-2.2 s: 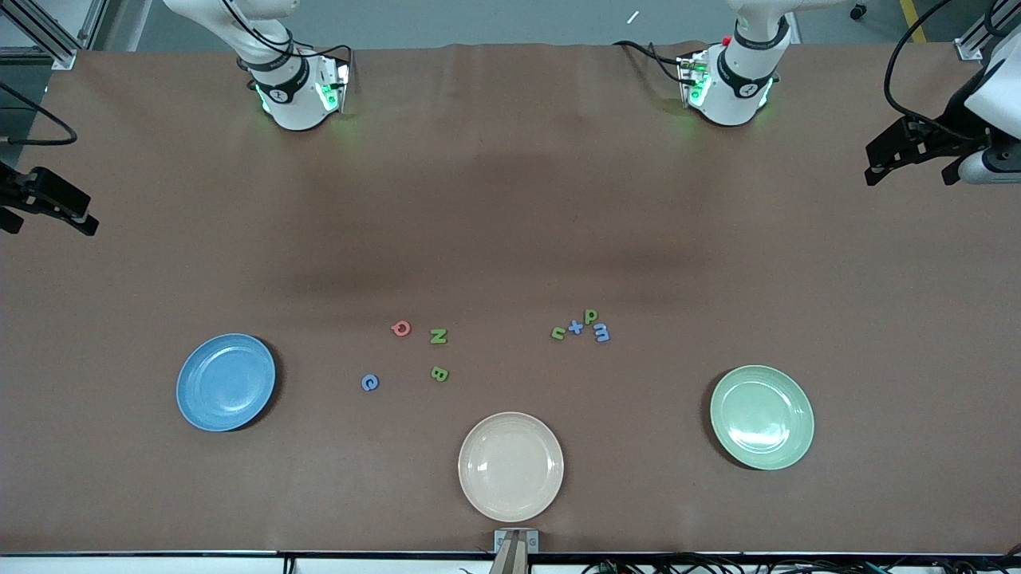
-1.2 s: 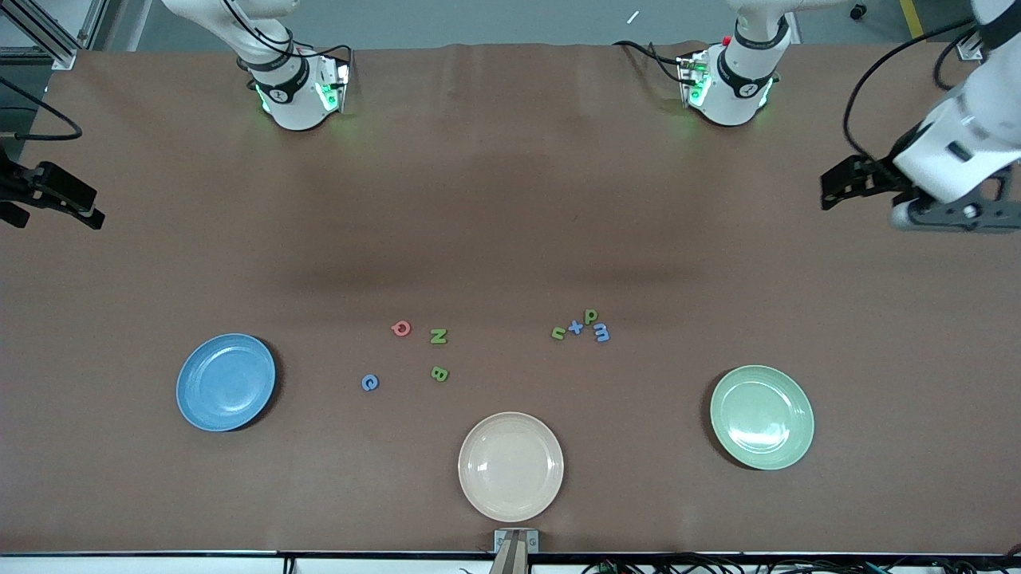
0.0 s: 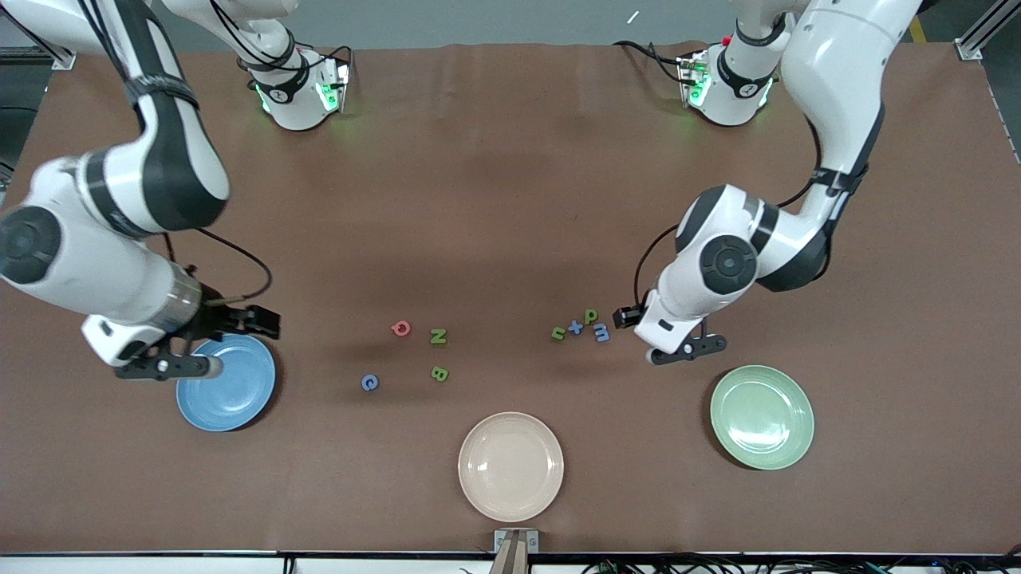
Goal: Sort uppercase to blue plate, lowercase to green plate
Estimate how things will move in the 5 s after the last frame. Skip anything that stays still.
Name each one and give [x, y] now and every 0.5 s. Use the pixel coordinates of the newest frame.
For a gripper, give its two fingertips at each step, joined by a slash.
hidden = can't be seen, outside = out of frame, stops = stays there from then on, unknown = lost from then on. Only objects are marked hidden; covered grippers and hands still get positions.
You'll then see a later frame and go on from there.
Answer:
red letter Q: [400, 328] [400, 328] hidden hidden [400, 328] hidden hidden hidden [230, 386] hidden hidden
blue letter m: [601, 332] hidden hidden hidden hidden hidden hidden [751, 394] stops
robot's left gripper: [623, 324]/[660, 316] [599, 330]/[629, 322] [589, 336]/[616, 329] [590, 334]/[612, 329] [602, 338]/[613, 335] [673, 370]/[686, 367] [753, 384]/[766, 382] [738, 394]/[775, 388] [635, 340]/[680, 336] [584, 308]/[623, 308] [575, 305]/[604, 307]
robot's right gripper: [226, 336]/[278, 334] [340, 350]/[385, 352] [372, 337]/[413, 337] [382, 331]/[417, 330] [390, 332]/[408, 331] [383, 336]/[402, 336] [301, 368]/[320, 366] [229, 376]/[249, 373] [205, 388]/[230, 384] [226, 398]/[269, 391] [310, 384]/[351, 383]

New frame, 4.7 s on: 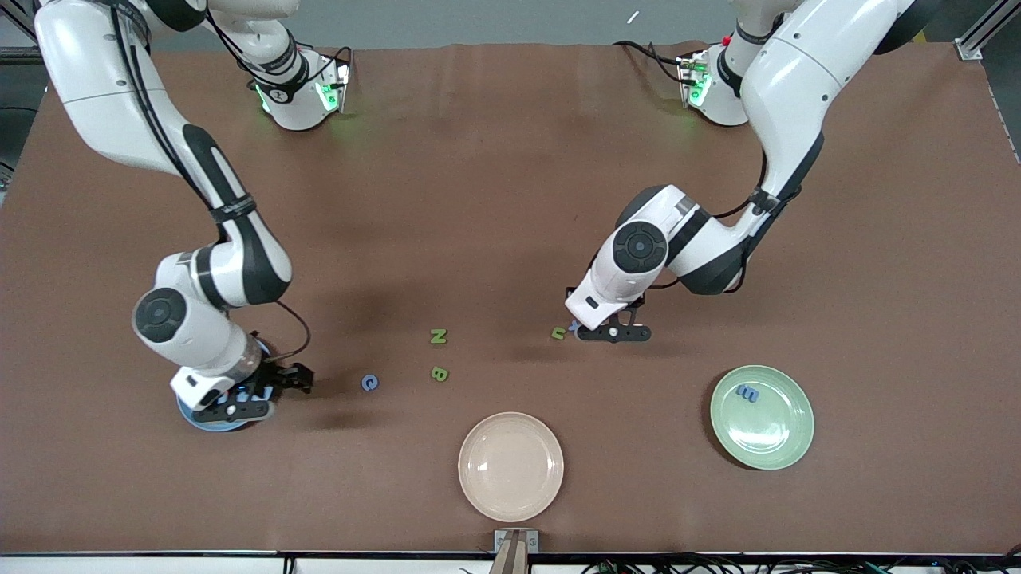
blue letter G: [370, 381] hidden hidden hidden hidden hidden [370, 381] [370, 381] [370, 381] [368, 383] [339, 392]
robot's left gripper: [579, 307]/[612, 308] [579, 306]/[606, 308] [581, 313]/[604, 315] [588, 318]/[600, 319] [637, 350]/[649, 350] [744, 394]/[758, 394] [769, 395]/[802, 399] [722, 385]/[769, 389] [631, 355]/[673, 347] [597, 343]/[631, 323] [600, 347]/[627, 321]
robot's right gripper: [263, 394]/[305, 390] [328, 386]/[367, 385] [350, 394]/[385, 390] [358, 395]/[379, 393] [362, 392]/[385, 390] [361, 391]/[386, 387] [357, 381]/[383, 377] [363, 379]/[378, 377] [359, 380]/[378, 377] [357, 382]/[376, 380] [351, 392]/[366, 390]

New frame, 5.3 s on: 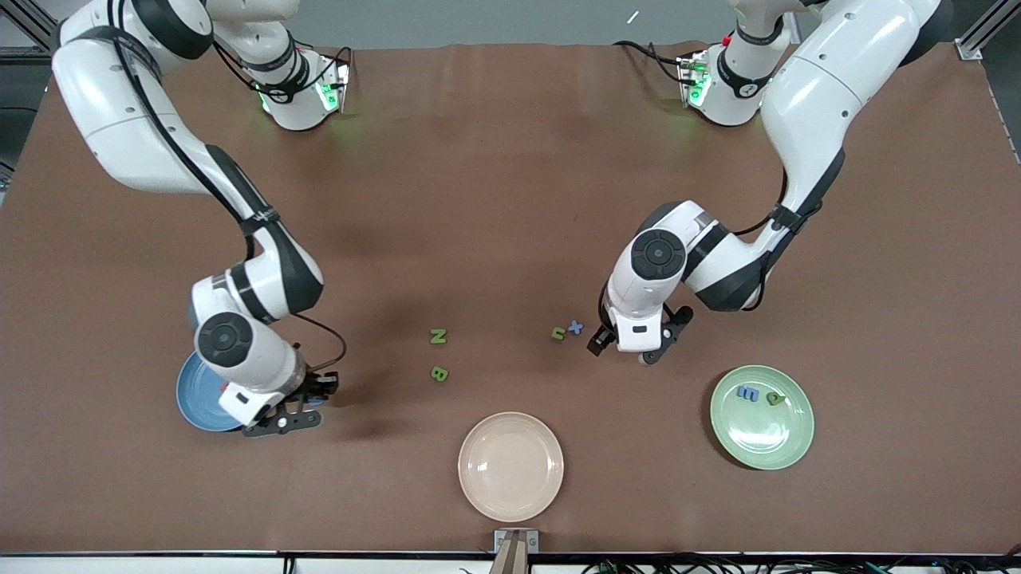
blue letter G: [316, 399] hidden [198, 378] hidden hidden hidden [227, 368] [227, 368] [227, 368] hidden hidden
robot's left gripper: [599, 347]/[622, 318] [583, 338]/[602, 309] [570, 334]/[586, 307] [573, 333]/[588, 308] [573, 331]/[586, 310] [574, 329]/[579, 320] [622, 366]/[629, 357] [719, 398]/[727, 390] [763, 405]/[775, 397] [734, 413]/[767, 386] [624, 371]/[659, 346]
robot's right gripper: [309, 399]/[326, 396] [232, 392]/[249, 387] [199, 376]/[217, 370] [217, 388]/[259, 373] [348, 374]/[392, 369] [407, 351]/[449, 349] [421, 338]/[457, 337] [434, 338]/[448, 338] [358, 372]/[374, 371] [245, 385]/[261, 381] [225, 385]/[260, 377]

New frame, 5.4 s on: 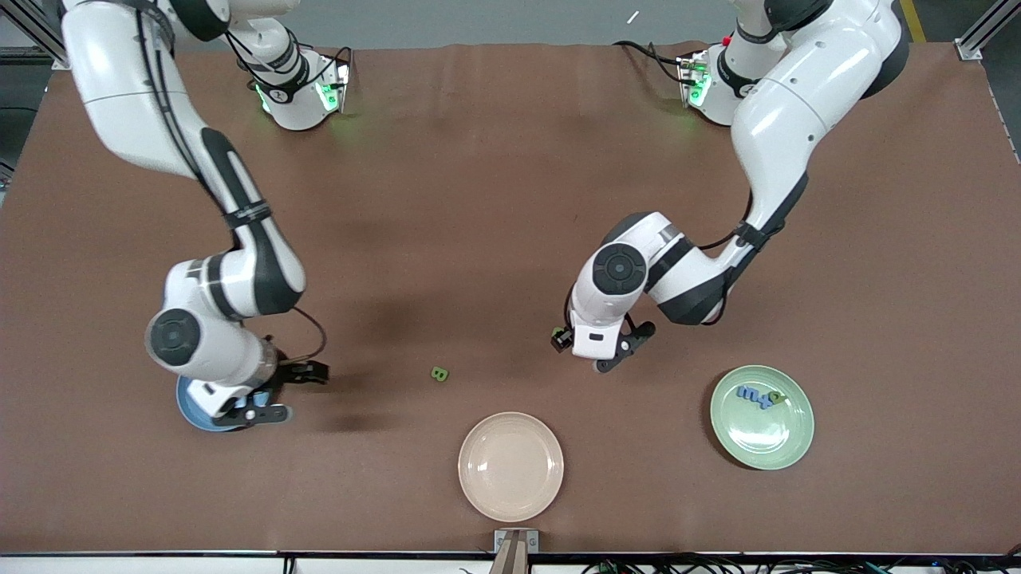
green letter B: [439, 375] [439, 375] [439, 375] hidden [388, 397] hidden hidden hidden [233, 351] stops
green letter u: [558, 333] hidden hidden hidden hidden hidden hidden hidden [756, 416] stops
robot's left gripper: [566, 343]/[592, 322] [558, 340]/[575, 317] [550, 343]/[565, 318] [551, 340]/[562, 323] [567, 351]/[573, 342] [661, 397]/[669, 388] [738, 410]/[749, 404] [770, 416]/[792, 405] [823, 396]/[871, 375] [863, 307]/[927, 284] [866, 236]/[939, 221]
robot's right gripper: [276, 384]/[321, 380] [381, 375]/[423, 382] [420, 365]/[458, 376] [427, 371]/[453, 378] [426, 380]/[441, 383] [315, 414]/[332, 416] [236, 397]/[253, 394] [226, 369]/[245, 362] [208, 385]/[249, 371] [150, 400]/[203, 384] [89, 336]/[150, 329]

